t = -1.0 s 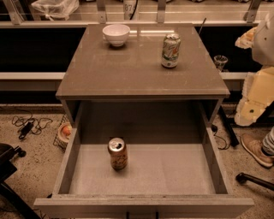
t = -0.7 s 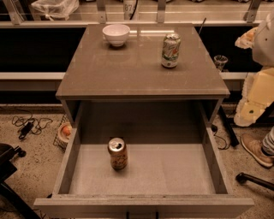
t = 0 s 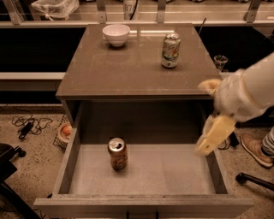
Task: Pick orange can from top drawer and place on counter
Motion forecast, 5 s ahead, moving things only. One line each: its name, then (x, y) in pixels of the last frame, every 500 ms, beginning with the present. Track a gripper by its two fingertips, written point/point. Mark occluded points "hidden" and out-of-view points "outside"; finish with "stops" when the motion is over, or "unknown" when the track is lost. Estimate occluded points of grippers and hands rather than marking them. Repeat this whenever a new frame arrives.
orange can: (118, 154) (118, 154) (118, 154) (118, 154) (118, 154) (118, 154) (118, 154) (116, 151) (115, 148) (108, 126) (99, 92)
robot gripper: (199, 153)/(199, 86) (168, 161)/(177, 100) (145, 161)/(158, 105) (142, 161)/(156, 106) (135, 164)/(149, 109) (122, 168)/(132, 117) (113, 166)/(119, 124) (110, 159)/(113, 128) (106, 153)/(108, 132) (95, 130)/(101, 109) (84, 93)/(91, 73)

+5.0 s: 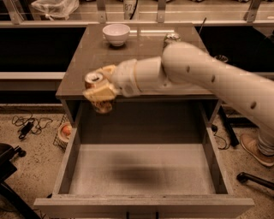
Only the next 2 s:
orange can: (99, 92) (86, 62) (79, 45) (89, 51) (100, 57)
robot gripper: (84, 93)/(91, 73) (69, 61)/(81, 41) (62, 42)/(76, 26) (74, 48)/(87, 33) (86, 55)/(99, 42)

